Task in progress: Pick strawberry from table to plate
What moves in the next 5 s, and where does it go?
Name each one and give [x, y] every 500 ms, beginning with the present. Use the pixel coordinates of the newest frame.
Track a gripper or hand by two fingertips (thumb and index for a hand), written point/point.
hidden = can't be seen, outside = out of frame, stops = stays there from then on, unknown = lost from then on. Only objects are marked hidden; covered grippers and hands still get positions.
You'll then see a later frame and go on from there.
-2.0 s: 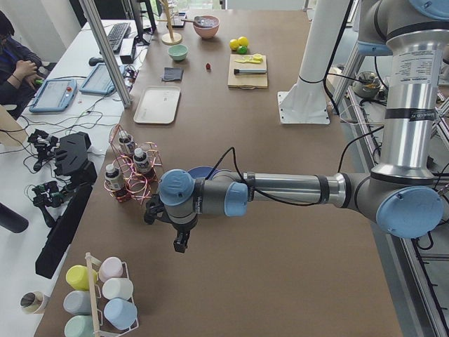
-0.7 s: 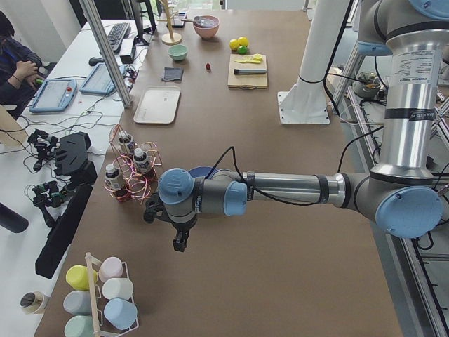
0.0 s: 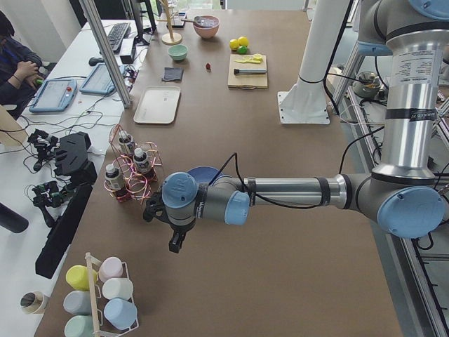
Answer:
blue plate: [204, 183] [204, 183] [204, 183] [204, 182] [205, 181] [205, 178] [203, 159] [201, 128] [203, 110] [206, 104] [208, 104]
robot's left gripper: [178, 246]/[188, 221] [171, 233]/[183, 211] [177, 225]/[185, 204] [186, 221]/[193, 202] [189, 218]/[194, 202] [193, 205]/[194, 204] [192, 183]/[192, 183] [192, 150]/[192, 149] [198, 127]/[198, 127] [206, 118]/[206, 118] [209, 119]/[209, 118]
robot's right gripper: [218, 2]/outside [212, 5]/outside [208, 20]/[206, 13] [207, 31]/[206, 24] stops

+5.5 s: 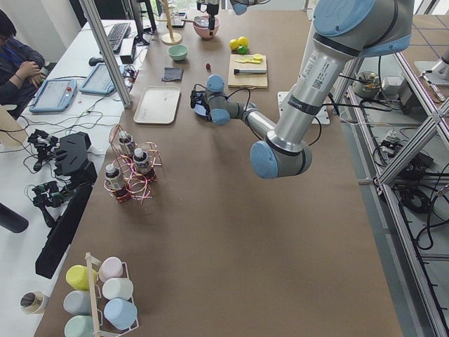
red strawberry: [208, 67] [208, 67] [208, 67] [208, 67] [208, 67] [208, 67] [208, 67] [208, 67] [210, 72] [211, 78] [215, 95]
robot's left gripper: [207, 121]/[208, 114] [194, 143]/[196, 127] [173, 189]/[181, 171] [166, 231]/[179, 210] [169, 235]/[182, 213] [169, 235]/[182, 213] [169, 235]/[182, 213] [169, 234]/[182, 213] [171, 237]/[183, 215] [174, 241]/[185, 218] [175, 241]/[186, 218]
robot's right gripper: [207, 32]/[206, 26] [206, 38]/[205, 32] [205, 48]/[205, 41] [201, 57]/[201, 49] [200, 60]/[200, 53] [201, 65]/[201, 58] [202, 67]/[202, 61] [203, 65]/[203, 63] [203, 62]/[203, 60] [207, 78]/[208, 75] [210, 95]/[211, 92]

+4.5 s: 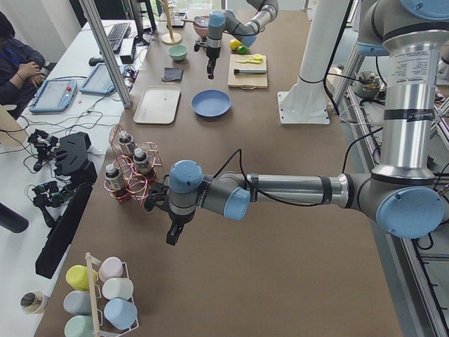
red strawberry: [211, 77] [215, 94] [214, 98] [213, 102] stops
human hand on the left: [34, 63]/[40, 69] [35, 63]/[41, 69] [36, 64]/[42, 70] [37, 65]/[43, 71] [36, 74]/[41, 79] [34, 87]/[38, 90] [33, 89]/[37, 92] [33, 92]/[37, 95] [33, 92]/[37, 95] [31, 84]/[33, 88] [23, 62]/[25, 69]
human hand on the right: [40, 76]/[37, 86] [41, 76]/[38, 86] [41, 76]/[38, 86] [42, 76]/[38, 86] [42, 77]/[39, 86] [40, 76]/[41, 84] [40, 74]/[42, 81] [41, 72]/[44, 79] [42, 73]/[44, 79] [42, 74]/[43, 80] [43, 75]/[41, 82]
robot's left gripper: [174, 241]/[185, 218] [175, 241]/[186, 218] [176, 242]/[187, 219] [176, 242]/[187, 219] [176, 241]/[187, 218] [176, 242]/[187, 218] [177, 241]/[187, 218] [179, 243]/[189, 219] [179, 244]/[189, 219] [184, 249]/[193, 224] [191, 258]/[199, 233]
robot's right gripper: [206, 76]/[207, 73] [210, 94]/[212, 91] [207, 100]/[208, 97] [207, 101]/[208, 98] [206, 101]/[208, 98] [201, 98]/[205, 89] [192, 68]/[194, 59] [195, 30]/[194, 22] [204, 9]/[202, 2] [215, 2]/outside outside

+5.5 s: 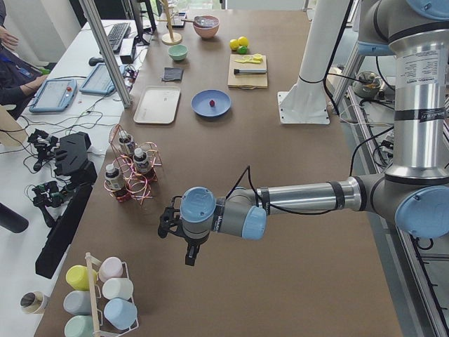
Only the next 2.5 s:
human hand on the left: [14, 38]/[15, 48] [21, 55]/[25, 62] [29, 72]/[34, 75] [33, 84]/[39, 86] [33, 84]/[38, 88] [32, 84]/[37, 90]
human hand on the right: [44, 77]/[39, 85] [36, 77]/[35, 84] [28, 77]/[30, 84] [24, 77]/[29, 84] [27, 78]/[33, 84] [29, 78]/[36, 84]

